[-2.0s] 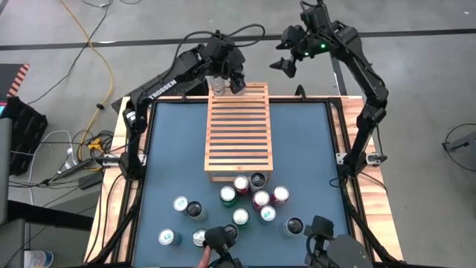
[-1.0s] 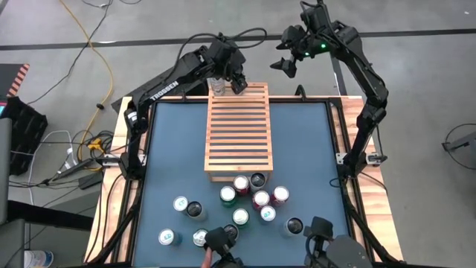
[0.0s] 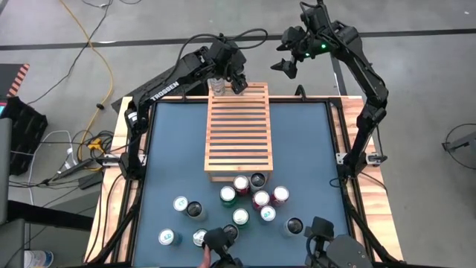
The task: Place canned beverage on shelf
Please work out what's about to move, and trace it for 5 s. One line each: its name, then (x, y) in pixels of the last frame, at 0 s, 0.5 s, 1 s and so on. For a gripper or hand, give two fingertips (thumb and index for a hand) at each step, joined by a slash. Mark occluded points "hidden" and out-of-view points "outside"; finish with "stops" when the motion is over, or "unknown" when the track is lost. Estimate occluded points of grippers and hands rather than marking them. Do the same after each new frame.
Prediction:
hand on the left: (210, 264)/(207, 246) (210, 264)/(208, 246) (208, 247)/(202, 249) (206, 251)/(204, 246) (204, 258)/(201, 250) (202, 262)/(198, 253) outside outside outside outside outside
robot's left gripper: (236, 62)/(245, 75) (238, 63)/(246, 76) (238, 62)/(246, 76) (238, 62)/(247, 75) (239, 54)/(249, 67) (234, 46)/(245, 58) (227, 42)/(237, 55) (215, 40)/(225, 53) (212, 40)/(223, 52) (212, 43)/(223, 55) (216, 48)/(226, 61)
robot's right gripper: (271, 67)/(277, 51) (271, 68)/(277, 52) (272, 69)/(277, 53) (272, 69)/(277, 53) (272, 69)/(277, 53) (268, 69)/(271, 53) (255, 72)/(256, 55) (243, 77)/(243, 61) (242, 75)/(244, 59) (241, 73)/(243, 57) (238, 72)/(239, 56)

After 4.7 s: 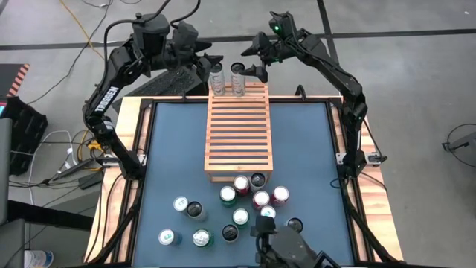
robot's left gripper: (213, 45)/(223, 56) (209, 43)/(219, 57) (183, 51)/(189, 70) (178, 57)/(184, 77) (182, 55)/(187, 76) (184, 58)/(188, 79) (182, 51)/(188, 71) (199, 68)/(203, 83) (176, 65)/(183, 77) (178, 64)/(187, 73) (178, 59)/(185, 67)
robot's right gripper: (240, 72)/(242, 56) (239, 66)/(238, 49) (279, 51)/(277, 25) (315, 70)/(315, 46) (314, 76)/(313, 51) (317, 82)/(312, 58) (324, 83)/(315, 62) (327, 81)/(315, 65) (342, 85)/(329, 68) (353, 101)/(346, 81) (352, 106)/(349, 85)

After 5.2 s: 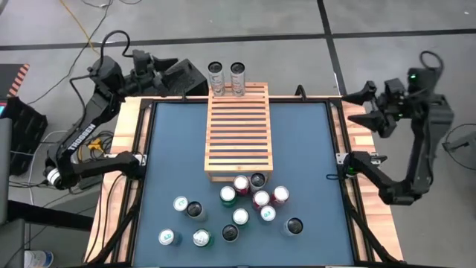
robot's left gripper: (179, 60)/(183, 69) (185, 62)/(189, 70) (185, 60)/(189, 66) (185, 61)/(189, 67) (178, 70)/(178, 79) (175, 84)/(176, 96) (186, 107)/(185, 120) (204, 138)/(202, 153) (208, 154)/(209, 171) (201, 179)/(203, 197) (193, 200)/(195, 219)
robot's right gripper: (347, 108)/(340, 94) (343, 115)/(334, 104) (367, 112)/(362, 80) (314, 120)/(297, 97) (330, 114)/(323, 90) (305, 128)/(302, 112) (278, 152)/(275, 138) (283, 172)/(279, 161) (288, 183)/(284, 169) stops

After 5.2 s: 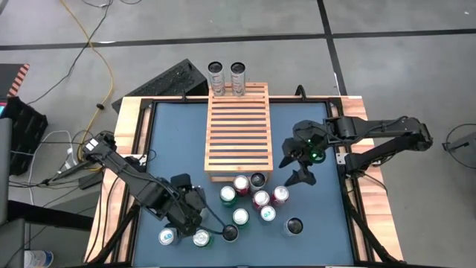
slim silver can with black top: (196, 211) (196, 211) (196, 211) (197, 211) (197, 211) (199, 210) (201, 205) (203, 200) (212, 182) (224, 152) (239, 146)
robot's left gripper: (195, 198)/(197, 217) (199, 202)/(201, 221) (198, 202)/(200, 220) (197, 202)/(199, 220) (198, 201)/(199, 216) (200, 198)/(200, 212) (203, 195)/(202, 209) (205, 190)/(202, 205) (210, 164)/(208, 180) (217, 141)/(212, 156) (232, 140)/(225, 153)
robot's right gripper: (284, 185)/(280, 168) (284, 184)/(280, 168) (284, 184)/(280, 168) (284, 184)/(280, 168) (283, 183)/(279, 167) (280, 182)/(276, 166) (276, 179)/(271, 162) (271, 174)/(266, 156) (272, 157)/(265, 138) (268, 141)/(263, 121) (256, 150)/(245, 133)

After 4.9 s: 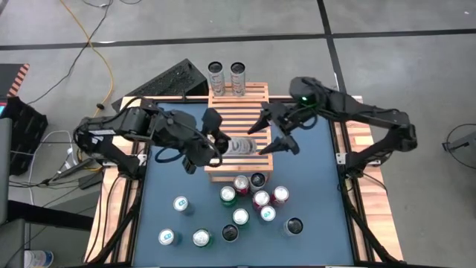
slim silver can with black top: (238, 146) (242, 148) (246, 151) (248, 152) (247, 146) (245, 130) (264, 79) (266, 67) (263, 69) (259, 71) (260, 75)
robot's left gripper: (231, 139)/(224, 152) (236, 144)/(228, 155) (240, 145)/(231, 155) (241, 146)/(233, 156) (242, 140)/(232, 154) (236, 120)/(232, 138) (221, 103)/(223, 125) (222, 103)/(223, 126) (222, 97)/(225, 119) (211, 94)/(218, 115) (209, 89)/(216, 110)
robot's right gripper: (258, 152)/(247, 134) (250, 157)/(239, 140) (249, 162)/(236, 147) (247, 160)/(239, 151) (244, 157)/(237, 149) (242, 135)/(236, 126) (264, 77)/(264, 65) (265, 70)/(266, 60) (260, 70)/(263, 62) (254, 74)/(257, 66) (262, 75)/(265, 69)

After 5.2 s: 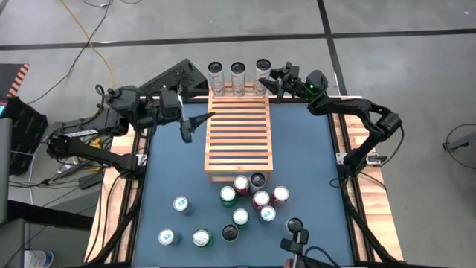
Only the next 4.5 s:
hand on the right: (286, 266)/(289, 260) (285, 266)/(288, 260) (280, 264)/(283, 257) (281, 263)/(283, 255) (280, 263)/(275, 246) (281, 263)/(277, 243) outside outside outside outside
robot's left gripper: (209, 89)/(215, 109) (209, 87)/(215, 107) (209, 86)/(215, 106) (208, 83)/(214, 102) (207, 83)/(214, 102) (207, 81)/(214, 100) (211, 94)/(215, 113) (217, 141)/(217, 160) (200, 172)/(202, 189) (192, 181)/(194, 199)
robot's right gripper: (260, 78)/(263, 70) (259, 80)/(262, 72) (255, 81)/(257, 74) (255, 83)/(258, 74) (255, 84)/(258, 75) (255, 87)/(259, 75) (277, 88)/(282, 74) (302, 102)/(308, 86) (303, 111)/(309, 97) (297, 116)/(302, 102)

